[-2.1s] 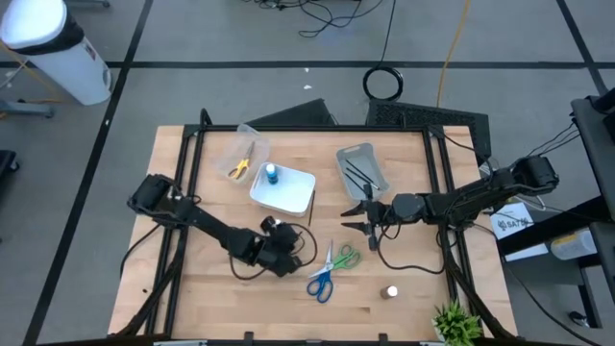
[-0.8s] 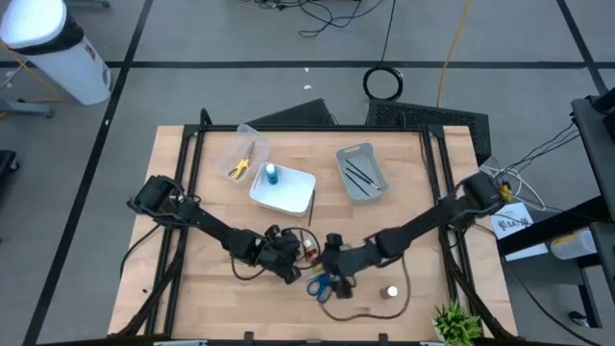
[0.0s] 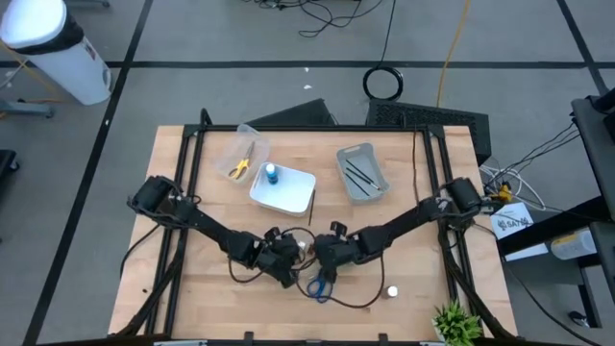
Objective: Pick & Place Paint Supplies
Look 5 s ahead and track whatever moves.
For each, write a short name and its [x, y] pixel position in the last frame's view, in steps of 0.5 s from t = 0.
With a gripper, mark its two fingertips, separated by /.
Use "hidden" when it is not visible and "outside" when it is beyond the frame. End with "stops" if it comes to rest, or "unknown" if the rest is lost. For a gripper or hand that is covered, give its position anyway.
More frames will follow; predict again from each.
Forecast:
orange paint bottle: [306, 252] [331, 221] [361, 187] [366, 174] [341, 189] [327, 199] [326, 201] [319, 196] [307, 187] [298, 180] [302, 182]
robot's left gripper: [299, 256]/[300, 258] [276, 220]/[277, 223] [255, 194]/[255, 197] [253, 178]/[254, 181] [272, 170]/[274, 185] [315, 182]/[316, 200] [326, 187]/[326, 204] [324, 191]/[324, 199] [296, 165]/[300, 172] [291, 168]/[295, 173] [301, 176]/[305, 181]
robot's right gripper: [315, 255]/[316, 248] [337, 230]/[339, 223] [370, 199]/[374, 193] [364, 181]/[366, 175] [341, 196]/[340, 188] [326, 204]/[325, 196] [326, 208]/[324, 200] [326, 208]/[324, 199] [326, 206]/[324, 193] stops

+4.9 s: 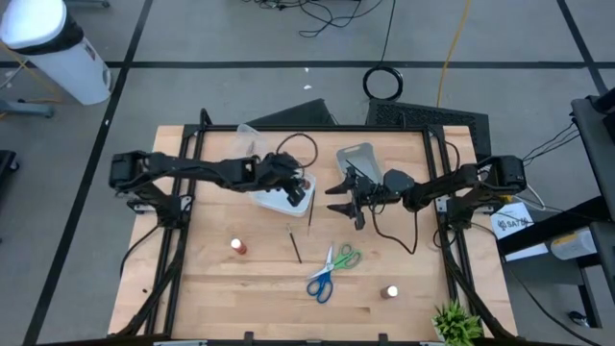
black paintbrush: [294, 244] [294, 244] [294, 244] [294, 244] [294, 244] [294, 246] [292, 251] [289, 255] [296, 259] [298, 257] [300, 254]
robot's left gripper: [299, 174]/[304, 179] [307, 178]/[311, 183] [303, 171]/[315, 188] [306, 164]/[317, 187] [296, 175]/[303, 203] [295, 192]/[301, 219] [291, 204]/[297, 233] [291, 206]/[296, 236] stops
robot's right gripper: [326, 205]/[324, 192] [325, 205]/[324, 193] [325, 206]/[324, 194] [315, 227]/[314, 214] [288, 239]/[288, 231] [291, 251]/[293, 243] [295, 257]/[297, 249] [307, 254]/[307, 254] [301, 259]/[301, 259] [302, 257]/[302, 257] [311, 250]/[311, 250]

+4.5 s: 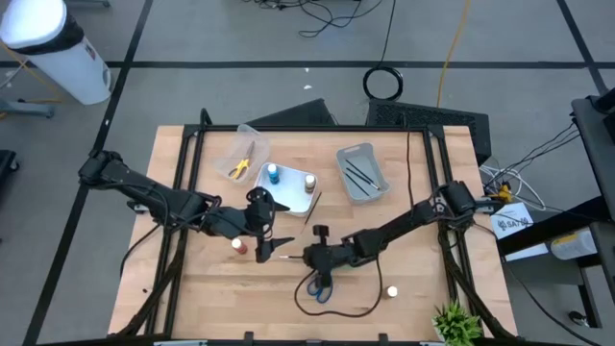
black paintbrush: [298, 257] [300, 254] [302, 251] [304, 249] [303, 250] [303, 251] [303, 251] [302, 249] [301, 247] [299, 245] [298, 243]
robot's left gripper: [290, 208]/[295, 238] [290, 210]/[295, 240] [288, 223]/[297, 248] [293, 247]/[295, 261] [292, 248]/[292, 249] [292, 249]/[292, 249] [289, 250]/[289, 250] [291, 256]/[291, 256] [293, 258]/[293, 259] [293, 264]/[294, 264] [294, 264]/[294, 265]
robot's right gripper: [302, 257]/[302, 257] [311, 250]/[311, 250] stops

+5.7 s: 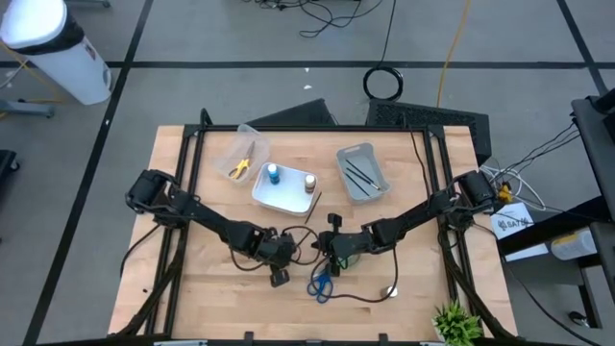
black paintbrush: [298, 246] [293, 243] [295, 244] [297, 244] [297, 242] [297, 241] [298, 241] [297, 241] [296, 247] [296, 255] [296, 264]
robot's left gripper: [280, 263]/[280, 263] [268, 240]/[268, 241] [278, 237]/[278, 238] [280, 239]/[281, 240] [281, 237]/[281, 237] [283, 228]/[284, 229] [282, 231]/[283, 233] [282, 231]/[283, 233] [292, 226]/[293, 228] [288, 235]/[289, 236] [287, 238]/[288, 240]
robot's right gripper: [310, 245]/[310, 245] [310, 245]/[310, 245] [310, 245]/[310, 245] [310, 245]/[310, 245] [310, 245]/[310, 245] [310, 245]/[310, 245] [310, 245]/[310, 245] [310, 245]/[310, 245] [310, 245]/[310, 245] [310, 252]/[310, 251] [288, 267]/[289, 252]

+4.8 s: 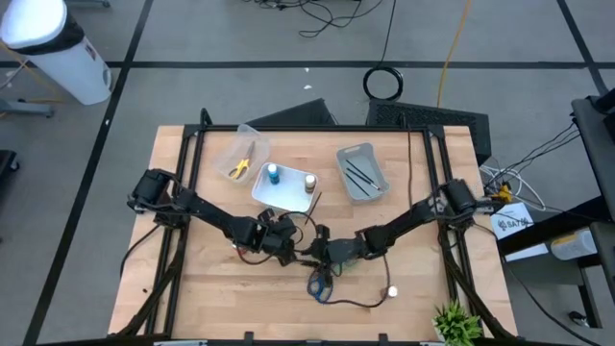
black paintbrush: [300, 261] [293, 263] [290, 259] [288, 260] [287, 263] hidden hidden [338, 208] [338, 197] [337, 184] [336, 173]
robot's left gripper: [288, 237]/[288, 239] [278, 237]/[278, 238] [266, 245]/[266, 246] [266, 242]/[267, 245] [265, 242]/[266, 244] [265, 242]/[265, 244] [264, 241]/[265, 244] [264, 241]/[265, 244] [266, 236]/[267, 239] stops
robot's right gripper: [299, 263]/[299, 254] [276, 266]/[276, 252] [277, 259]/[277, 246] [272, 265]/[272, 253] [276, 257]/[276, 251] [279, 252]/[279, 252] [272, 273]/[272, 273] [306, 216]/[306, 216] [342, 165]/[342, 165] [327, 192]/[328, 185] [320, 183]/[324, 171]

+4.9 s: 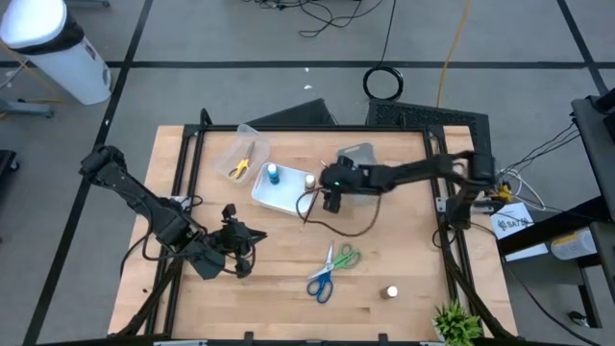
orange paint bottle: [309, 184] [309, 184] [309, 185] [294, 197] [279, 210] [268, 218] stops
black paintbrush: [336, 173] hidden hidden hidden hidden hidden [392, 179] [391, 179] [364, 160] stops
brown paintbrush: [309, 210] [309, 210] [309, 211] [307, 230] [305, 248] [307, 260] stops
white tray: [284, 189] [284, 189] [283, 189] [278, 193] [273, 197] stops
gray tray: [362, 172] [380, 168] [380, 168] [386, 170] [393, 171] [397, 172] [397, 172] [397, 172] [369, 156] stops
robot's right gripper: [320, 188]/[325, 175] [329, 176]/[334, 166] [346, 197]/[347, 196] [341, 198]/[341, 198] [369, 173]/[369, 173] [392, 185]/[394, 182] [414, 178]/[424, 170] [423, 189]/[430, 184] [374, 185]/[378, 180] [333, 211]/[334, 204] [282, 256]/[282, 249]

